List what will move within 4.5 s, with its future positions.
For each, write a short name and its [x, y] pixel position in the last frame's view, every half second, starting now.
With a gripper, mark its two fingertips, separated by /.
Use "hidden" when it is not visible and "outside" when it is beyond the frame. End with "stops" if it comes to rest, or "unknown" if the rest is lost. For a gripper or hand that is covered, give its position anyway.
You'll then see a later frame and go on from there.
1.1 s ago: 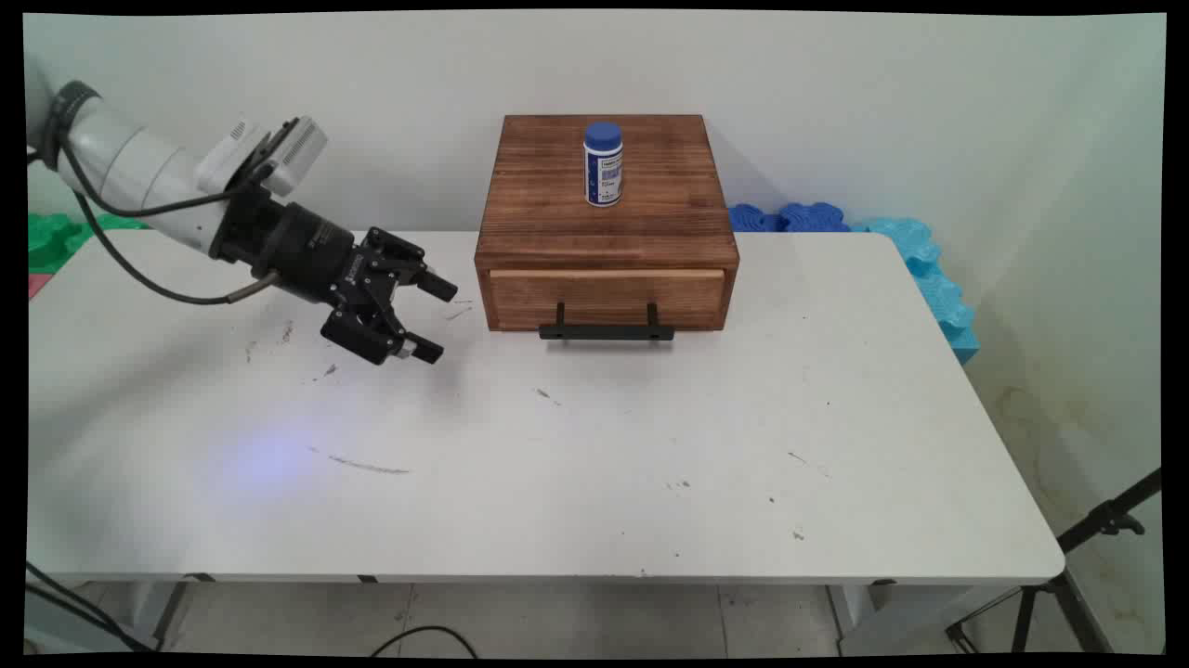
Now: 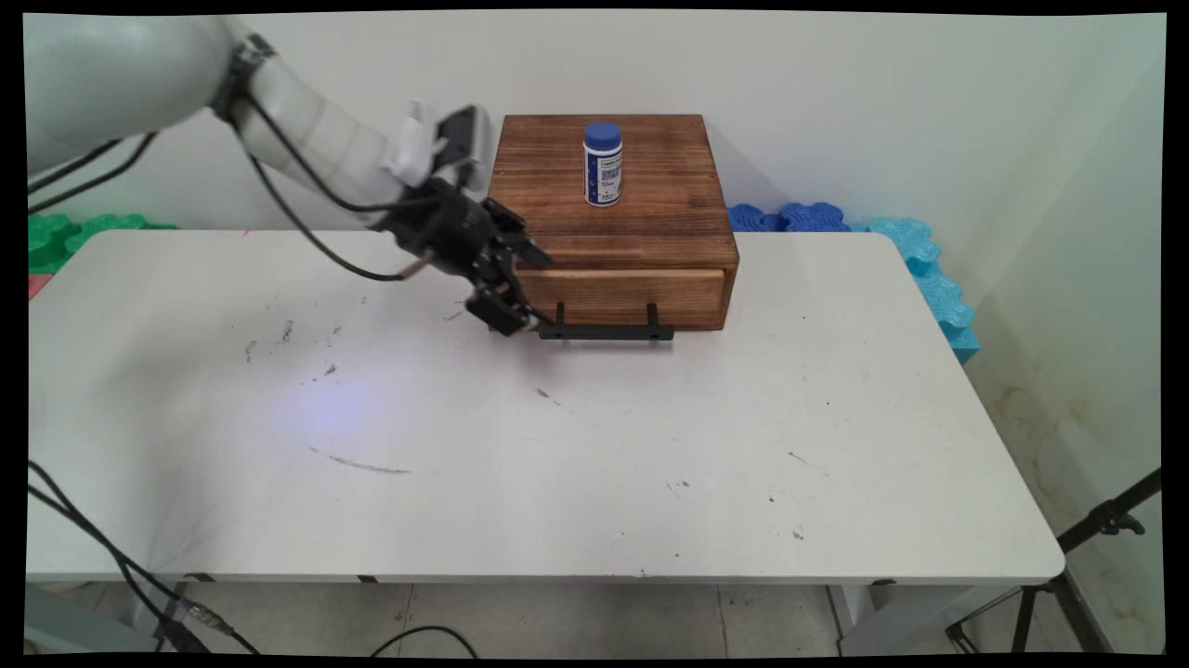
wooden drawer with black handle: [606, 250] [606, 250] [606, 251] [606, 251] [606, 252] [607, 274] [609, 296] [611, 323] [612, 348] [614, 367]
blue box: hidden hidden hidden hidden hidden hidden [613, 267] [615, 286] [615, 309] [616, 327]
orange snack packet: hidden hidden hidden hidden hidden hidden hidden [600, 354] [600, 375] [600, 396]
black robot gripper: [548, 262]/[533, 323] [579, 284]/[575, 345] [606, 305]/[612, 366] [609, 320]/[615, 381] [611, 336]/[619, 397] [608, 365]/[615, 430] [602, 399]/[609, 468] [594, 437]/[602, 512] [587, 474]/[594, 552] [578, 505]/[586, 585]

